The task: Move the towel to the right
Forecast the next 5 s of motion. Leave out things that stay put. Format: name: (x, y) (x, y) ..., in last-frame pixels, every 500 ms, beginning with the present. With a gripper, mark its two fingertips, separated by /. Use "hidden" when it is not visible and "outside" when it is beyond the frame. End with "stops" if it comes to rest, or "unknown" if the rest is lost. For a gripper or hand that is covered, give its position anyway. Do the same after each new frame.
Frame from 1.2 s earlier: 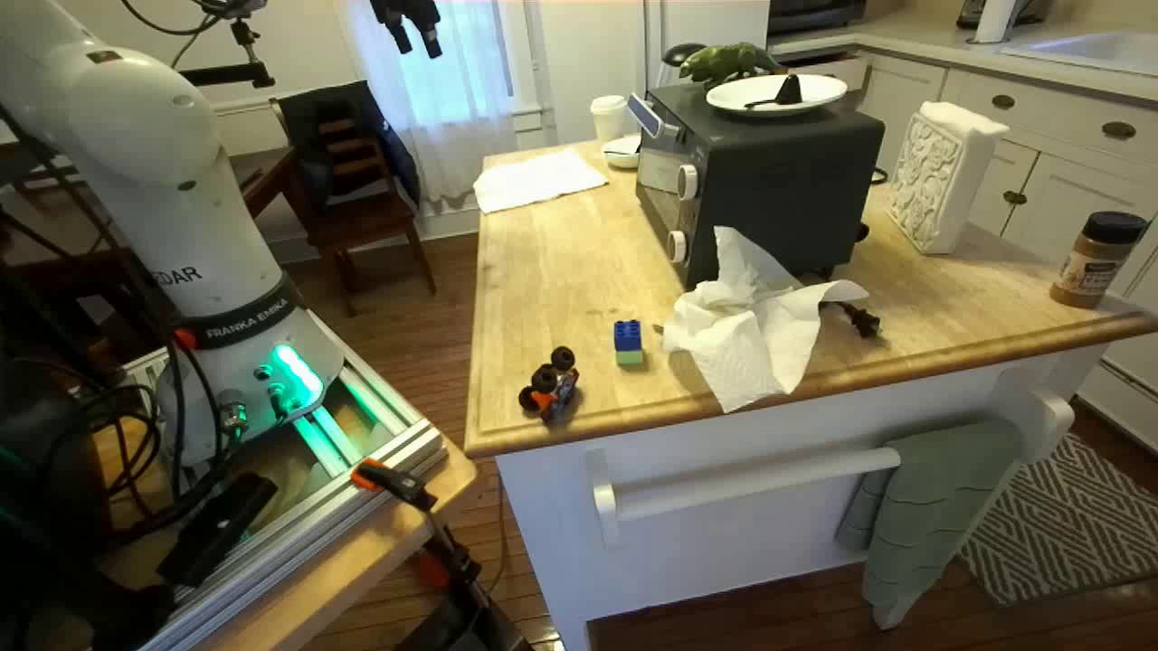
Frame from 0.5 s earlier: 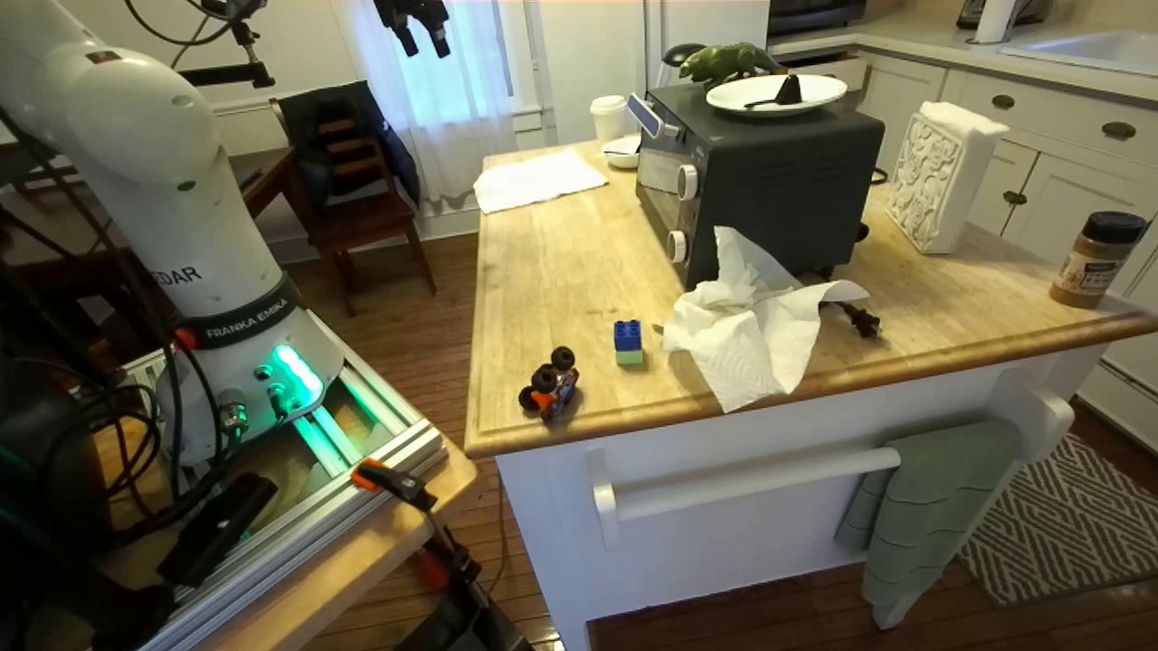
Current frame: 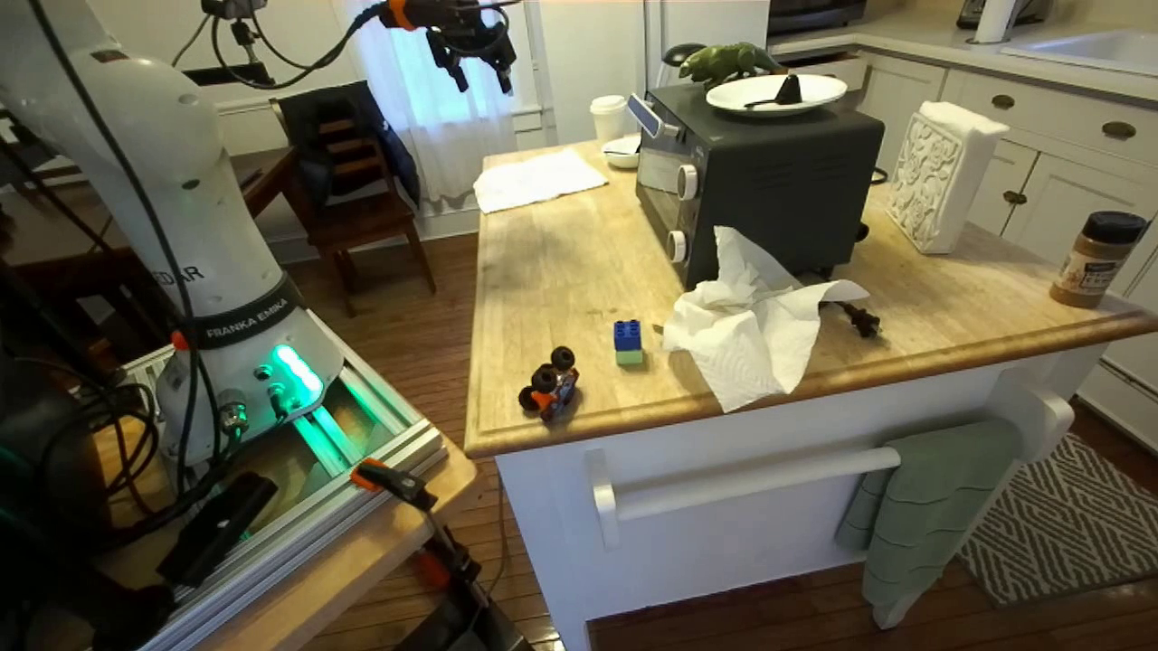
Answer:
white towel: (536, 179) (536, 179) (536, 179) (536, 179) (536, 179) (536, 179) (536, 179) (540, 183) (547, 191) (555, 202) (564, 212)
gripper: (507, 91)/(468, 90) (527, 129)/(487, 125) (539, 131)/(499, 131) (544, 132)/(505, 134) (555, 150)/(536, 152) (554, 170)/(554, 170) (556, 187)/(555, 187) (561, 188)/(560, 188) (567, 197)/(567, 197) (567, 208)/(566, 208) (588, 229)/(588, 229)

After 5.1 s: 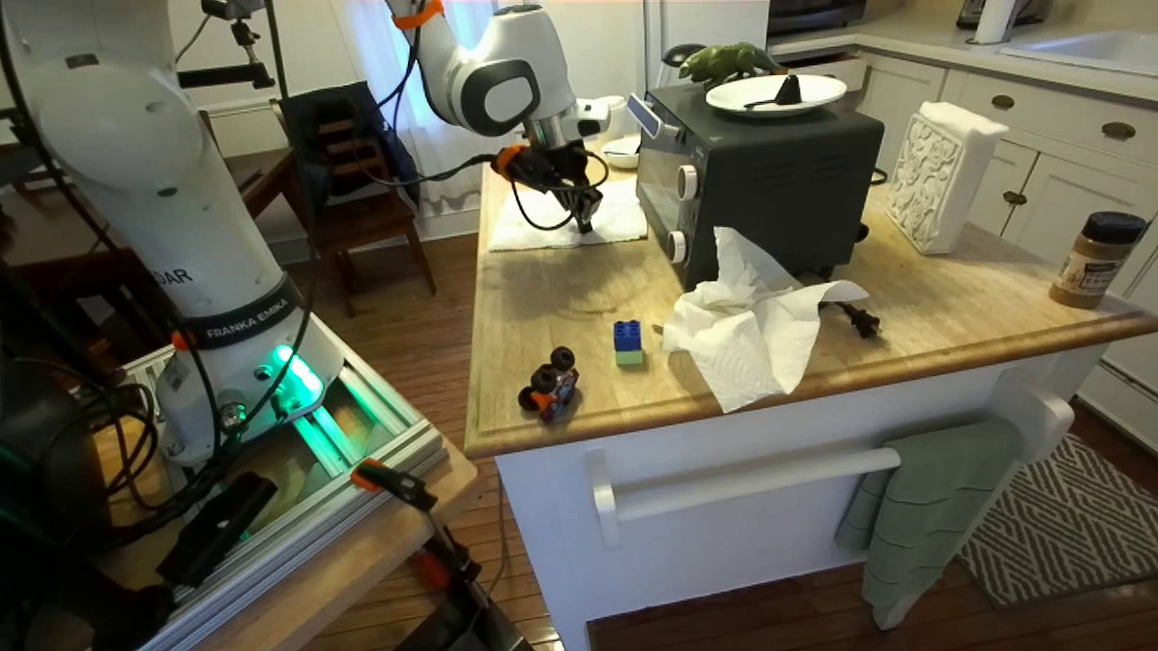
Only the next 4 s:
white towel: (566, 215) (566, 221) (572, 231) (581, 245) stops
gripper: (587, 232)/(587, 232) (583, 242)/(583, 242) (585, 243)/(584, 243) (613, 267)/(613, 267) (612, 271)/(610, 271) (616, 254)/(592, 253) (559, 242)/(526, 227) (529, 168)/(505, 142) (539, 79)/(522, 52)

